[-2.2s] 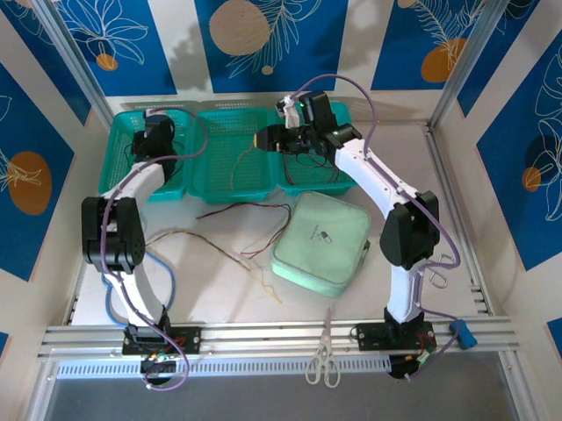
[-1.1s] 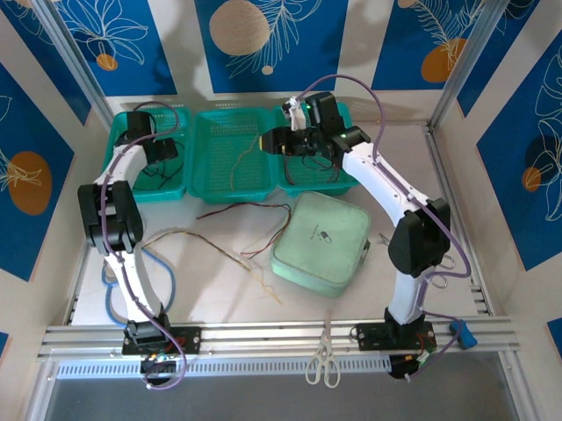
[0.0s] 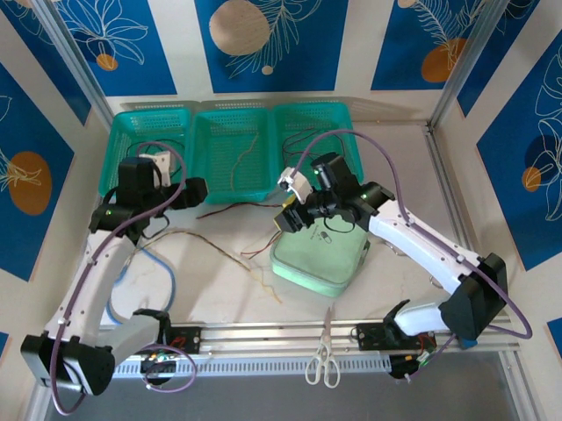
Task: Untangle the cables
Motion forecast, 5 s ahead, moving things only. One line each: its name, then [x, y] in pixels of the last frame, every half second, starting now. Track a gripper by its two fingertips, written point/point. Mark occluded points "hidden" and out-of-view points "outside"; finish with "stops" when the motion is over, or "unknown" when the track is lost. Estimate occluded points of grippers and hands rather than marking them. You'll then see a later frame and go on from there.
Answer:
red cable: [262, 221] [262, 221] [262, 221] [262, 221] [262, 219] [262, 215] [262, 206] [263, 195] [263, 184] [263, 179] [266, 175]
black cable: [262, 218] [262, 218] [262, 218] [262, 218] [262, 217] [262, 214] [262, 212] [263, 211] [263, 210] stops
robot's left gripper: [174, 190]/[202, 186] [187, 232]/[208, 221] [188, 240]/[208, 228] [188, 241]/[207, 229] [186, 241]/[206, 228] [182, 236]/[203, 224] [172, 189]/[196, 185] [187, 194]/[206, 192] [219, 233]/[235, 232] [257, 232]/[274, 237] [280, 225]/[281, 225]
robot's right gripper: [276, 220]/[285, 207] [256, 239]/[256, 220] [258, 255]/[256, 239] [260, 258]/[259, 247] [258, 253]/[258, 252] [255, 250]/[255, 250] [247, 210]/[247, 210] [247, 170]/[247, 170] [252, 154]/[252, 154] [250, 147]/[250, 147] [253, 145]/[253, 145]

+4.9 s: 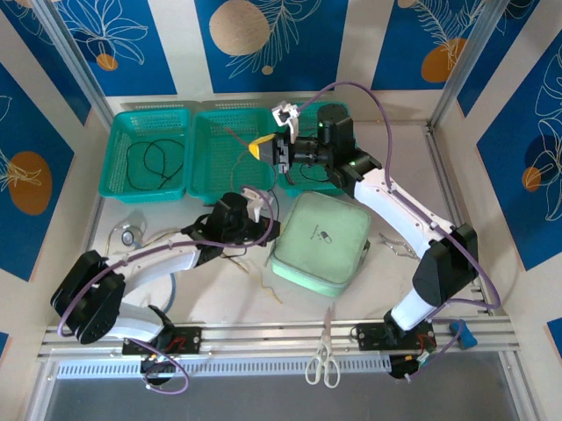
red cable: [263, 177] [274, 167] [294, 162] [300, 156] [335, 155] [387, 155] [375, 138] [350, 123] [324, 141] [314, 159] [313, 162]
black cable: [263, 208] [251, 203] [238, 198] [214, 184] [210, 178] [159, 184] [157, 181] stops
robot's left gripper: [282, 227]/[282, 227] [262, 209]/[263, 209] [234, 205]/[234, 205] [174, 191]/[174, 191] [156, 190]/[156, 190] [142, 190]/[142, 190] [147, 183]/[147, 183] [150, 180]/[150, 180] stops
robot's right gripper: [252, 146]/[252, 146] [278, 127]/[278, 127] [325, 115]/[325, 115] [366, 111]/[366, 111] [404, 108]/[404, 108] [432, 107]/[432, 107] [410, 79]/[410, 79] [368, 38]/[368, 38] [331, 97]/[331, 97] [322, 143]/[322, 143] [321, 163]/[322, 163]

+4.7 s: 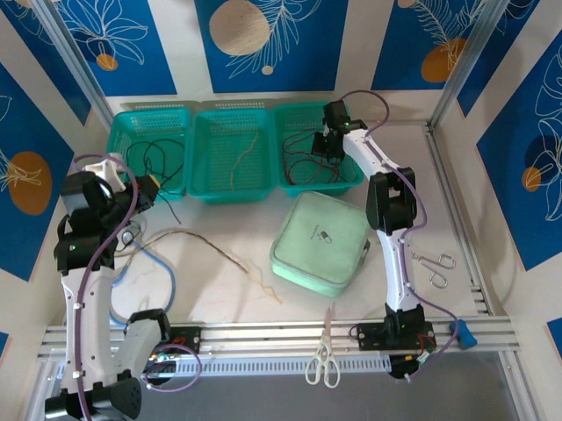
black cable: [159, 180] [159, 178] [160, 174] [164, 162] [167, 144] [160, 128] [156, 132] [153, 147] [156, 158] stops
robot's left gripper: [154, 180]/[154, 180] [154, 179]/[154, 179] [153, 170]/[153, 170] [170, 155]/[170, 155] [161, 109]/[161, 109] [147, 56]/[148, 56] [133, 78]/[134, 78] [147, 118]/[147, 118] [155, 148]/[156, 148] [161, 168]/[165, 166] [144, 151]/[170, 143]
robot's right gripper: [321, 152]/[321, 152] [316, 156]/[326, 158] [317, 126]/[341, 129] [313, 121]/[339, 123] [310, 117]/[336, 120] [307, 127]/[333, 129] [307, 127]/[332, 130] [307, 130]/[332, 132] stops

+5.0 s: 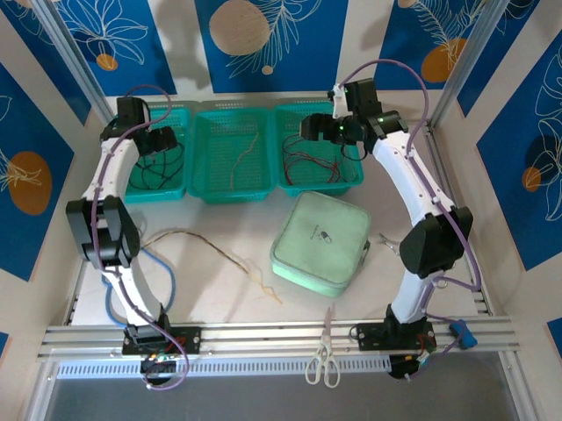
yellow cable: [206, 247] [206, 247] [206, 247] [206, 247] [206, 247] [206, 247] [206, 246] [202, 241] [199, 236] [197, 234] [194, 232]
robot's left gripper: [144, 152]/[170, 143] [148, 151]/[178, 144] [174, 201]/[201, 193] [176, 227]/[198, 214] [173, 233]/[193, 218] [173, 233]/[193, 218] [174, 233]/[193, 218] [175, 229]/[193, 215] [190, 227]/[201, 221] [214, 228]/[223, 224] [219, 224]/[227, 219]
robot's right gripper: [305, 131]/[331, 133] [278, 170]/[302, 164] [250, 238]/[266, 223] [246, 268]/[254, 257] [249, 282]/[255, 272] [253, 281]/[257, 273] [255, 278]/[255, 277] [250, 265]/[250, 265] [244, 245]/[244, 245] [241, 233]/[241, 233] [235, 227]/[235, 227]

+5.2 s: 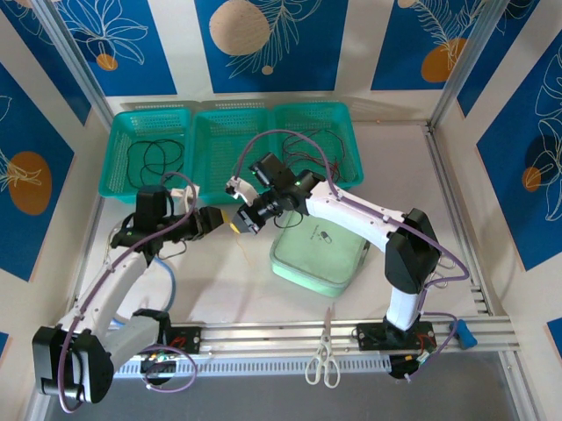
yellow cable: [193, 232] [191, 232] [190, 232] [190, 231] [190, 231] [190, 231] [191, 231] [198, 230] [210, 217] [212, 199] [209, 189]
black cable: [184, 231] [182, 231] [182, 231] [182, 230] [182, 230] [182, 230] [186, 229] [199, 227] [220, 212] [239, 188] [258, 171]
robot's left gripper: [221, 223]/[228, 218] [223, 221]/[226, 219] [225, 221]/[225, 221] [226, 218]/[226, 218] [226, 219]/[226, 219] [225, 220]/[226, 220] [225, 220]/[225, 220] [225, 216]/[225, 216] [215, 204]/[215, 204] [194, 196]/[194, 196] [178, 194]/[179, 193]
robot's right gripper: [234, 227]/[234, 227] [228, 228]/[228, 228] [229, 227]/[238, 218] [232, 211]/[240, 206] [227, 213]/[232, 210] [223, 212]/[227, 210] [226, 208]/[226, 208] [251, 192]/[251, 192] [270, 182]/[270, 182] [293, 164]/[293, 164] [326, 151]/[326, 151]

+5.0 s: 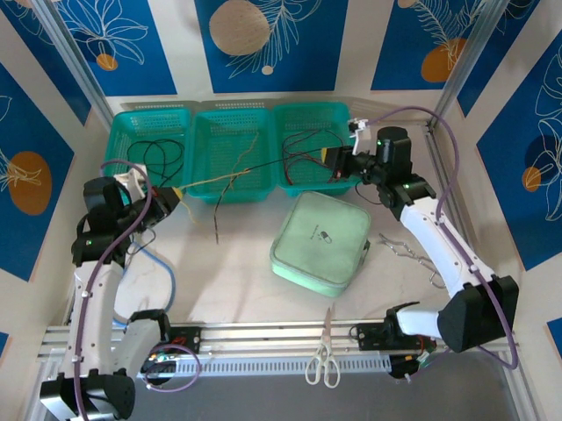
yellow cable: [209, 189] [211, 187] [201, 192] [185, 225] [180, 230] [181, 186] [187, 143] [193, 95] [205, 99] [224, 153] [234, 166]
black cable: [258, 171] [292, 159] [319, 156] [358, 158] [376, 160] [370, 157] [359, 153] [349, 152] [344, 153] stops
robot's left gripper: [179, 193]/[179, 193] [171, 198]/[171, 198] [154, 207]/[154, 207] [136, 212]/[137, 212] [133, 213]/[133, 213] [144, 176]/[144, 176] [167, 119]/[167, 118] [164, 53]/[164, 53] [180, 58]/[180, 58] [223, 130]/[224, 130] [239, 158]/[243, 156]
robot's right gripper: [325, 151]/[325, 151] [357, 142]/[357, 142] [391, 138]/[391, 138] [426, 134]/[426, 134] [436, 130]/[437, 131] [415, 122]/[415, 122] [394, 122]/[394, 122] [369, 127]/[370, 127] stops

